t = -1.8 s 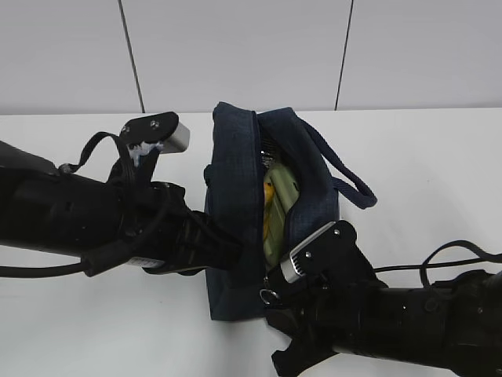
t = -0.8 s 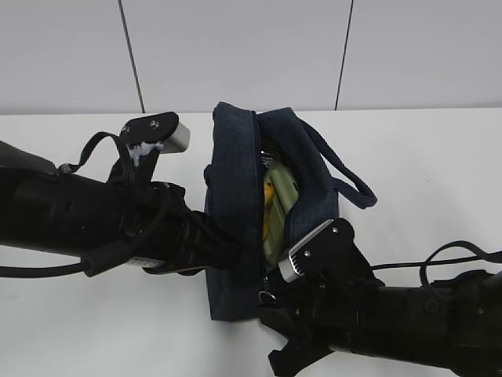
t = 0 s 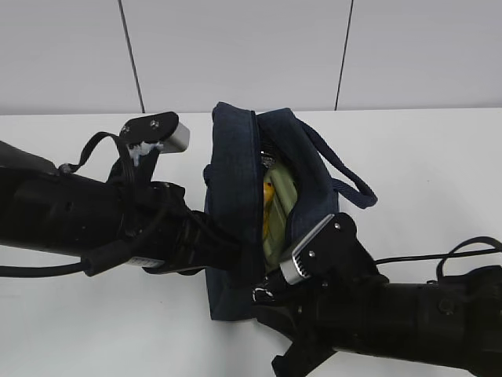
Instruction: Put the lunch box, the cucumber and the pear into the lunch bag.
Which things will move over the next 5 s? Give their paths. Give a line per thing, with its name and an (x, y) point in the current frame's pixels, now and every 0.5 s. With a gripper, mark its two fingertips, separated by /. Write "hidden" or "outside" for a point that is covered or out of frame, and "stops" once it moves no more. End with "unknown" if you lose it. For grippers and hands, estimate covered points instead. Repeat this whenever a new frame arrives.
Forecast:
robot's left gripper: (241, 251)/(241, 251) (240, 251)/(240, 251) (240, 251)/(240, 251) (240, 251)/(240, 251) (240, 251)/(240, 251) (239, 256)/(239, 256) (238, 264)/(238, 264) (238, 270)/(238, 270) (237, 272)/(238, 272) (238, 275)/(239, 275) (238, 281)/(238, 282)
robot's right gripper: (258, 309)/(258, 309) (265, 291)/(265, 291) (276, 268)/(276, 268) (275, 254)/(275, 254) (261, 218)/(261, 218) (255, 187)/(255, 187) (273, 160)/(273, 160) (259, 132)/(259, 132) (275, 103)/(275, 103) (266, 98)/(266, 98) (267, 87)/(267, 87)

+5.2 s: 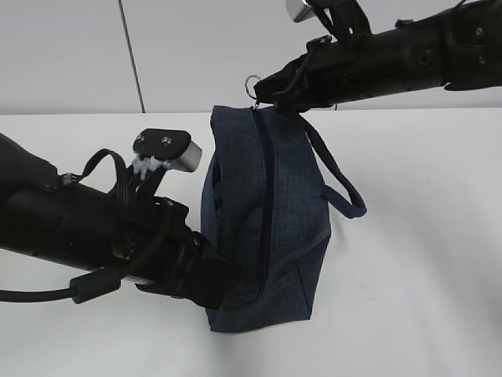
robot's left gripper: (237, 282)/(238, 282) (237, 282)/(238, 283) (237, 283)/(237, 283) (237, 282)/(237, 282) (226, 258)/(240, 266) (192, 148)/(214, 149) (235, 106)/(256, 103) (245, 106)/(260, 105) (253, 124)/(257, 124) (254, 127)/(255, 127) (251, 118)/(252, 119)
robot's right gripper: (262, 90)/(262, 90) (260, 83)/(260, 83) (263, 82)/(263, 82) (267, 94)/(267, 94) (266, 83)/(266, 83) (266, 83)/(266, 83) (266, 83)/(266, 83) (266, 83)/(266, 83) (266, 83)/(266, 83) (267, 81)/(267, 81) (268, 91)/(268, 91)

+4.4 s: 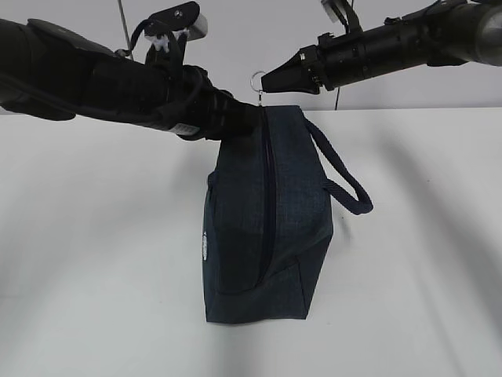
robot's left gripper: (254, 127)/(255, 127) (250, 118)/(251, 118) (253, 123)/(254, 123) (254, 111)/(255, 112) (253, 111)/(255, 111) (250, 115)/(264, 117) (240, 111)/(264, 114) (240, 105)/(265, 105) (239, 103)/(264, 102) (238, 103)/(263, 102) (234, 100)/(259, 99)
robot's right gripper: (267, 82)/(267, 82) (268, 84)/(268, 84) (280, 96)/(280, 96) (281, 119)/(281, 119) (281, 121)/(281, 121) (282, 104)/(290, 107) (282, 71)/(291, 74) (299, 42)/(310, 43) (315, 26)/(328, 24) outside outside

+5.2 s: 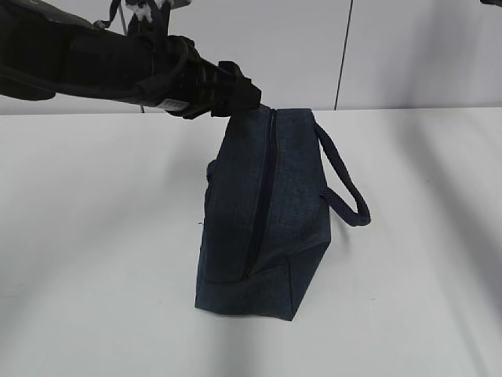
robot's left gripper: (233, 99)/(258, 98) (233, 99)/(258, 98) (233, 105)/(258, 107) (203, 134)/(230, 135) (138, 83)/(165, 88) (64, 116)/(90, 124) outside outside stops
robot's right gripper: outside (383, 51)/(399, 50) (301, 56)/(316, 51) (286, 16)/(328, 9) outside outside outside outside stops

